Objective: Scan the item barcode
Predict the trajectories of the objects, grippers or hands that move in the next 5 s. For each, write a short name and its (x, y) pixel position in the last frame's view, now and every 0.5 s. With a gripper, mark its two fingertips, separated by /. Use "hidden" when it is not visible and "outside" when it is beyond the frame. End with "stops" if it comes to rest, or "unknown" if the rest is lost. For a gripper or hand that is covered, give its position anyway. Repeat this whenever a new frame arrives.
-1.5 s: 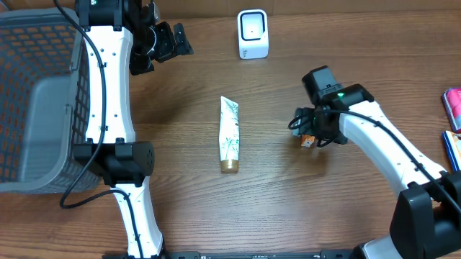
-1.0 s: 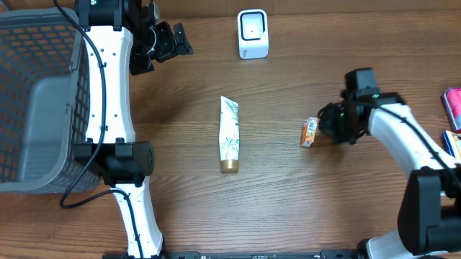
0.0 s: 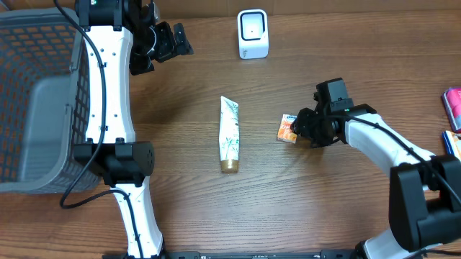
small orange packet: (289, 129) (293, 78) (298, 26) hidden hidden hidden hidden hidden hidden hidden hidden
robot's right gripper: (292, 128)/(305, 134) (297, 129)/(297, 129) (301, 18)/(302, 18) (292, 18)/(292, 18) (261, 28)/(261, 28) (318, 9)/(318, 9) outside outside outside (359, 80)/(375, 102) (231, 117)/(259, 118)

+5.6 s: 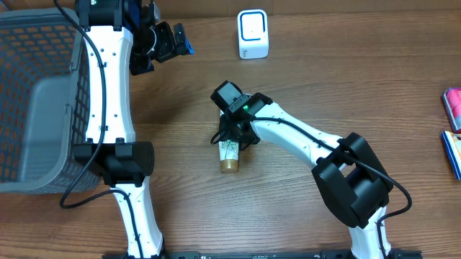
white tube with gold cap: (229, 135) (220, 134) (223, 136) (226, 135) (235, 128) (264, 65) (251, 11) (259, 26) (325, 37) (421, 46) hidden
robot's right gripper: (226, 135)/(244, 136) (217, 143)/(231, 144) (223, 143)/(235, 142) (220, 136)/(232, 133) (230, 136)/(230, 136) (266, 62)/(267, 62) (257, 7)/(257, 7) (260, 29)/(260, 29) (291, 31)/(291, 31) outside outside

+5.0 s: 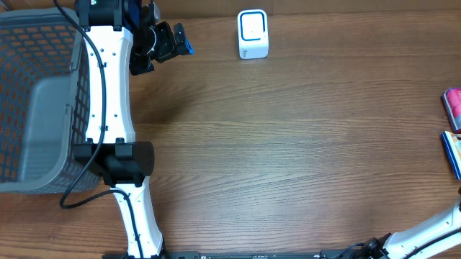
robot's right gripper: outside outside outside (421, 145)/(440, 188) (415, 151)/(434, 195) (409, 137)/(433, 174) (353, 126)/(378, 136) (349, 136)/(374, 138) (359, 139)/(384, 144) (358, 141)/(391, 147) (356, 142)/(394, 146)

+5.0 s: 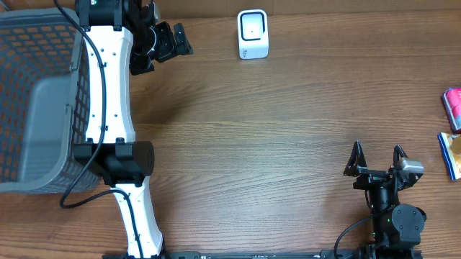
robot's left gripper: (157, 67)/(190, 52) (157, 67)/(190, 52) (157, 67)/(190, 52) (157, 67)/(190, 52) (157, 67)/(190, 52) (156, 67)/(190, 52) (159, 42)/(203, 45) (171, 84)/(210, 101) (161, 140)/(200, 164) (152, 144)/(192, 158) (138, 150)/(177, 151)

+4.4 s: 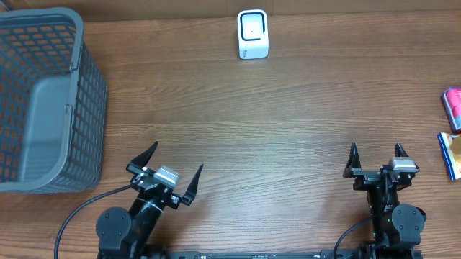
robot's left gripper: (158, 143)/(197, 162) (139, 150)/(177, 152) (140, 151)/(177, 151) (137, 151)/(176, 152) (131, 152)/(169, 150) stops

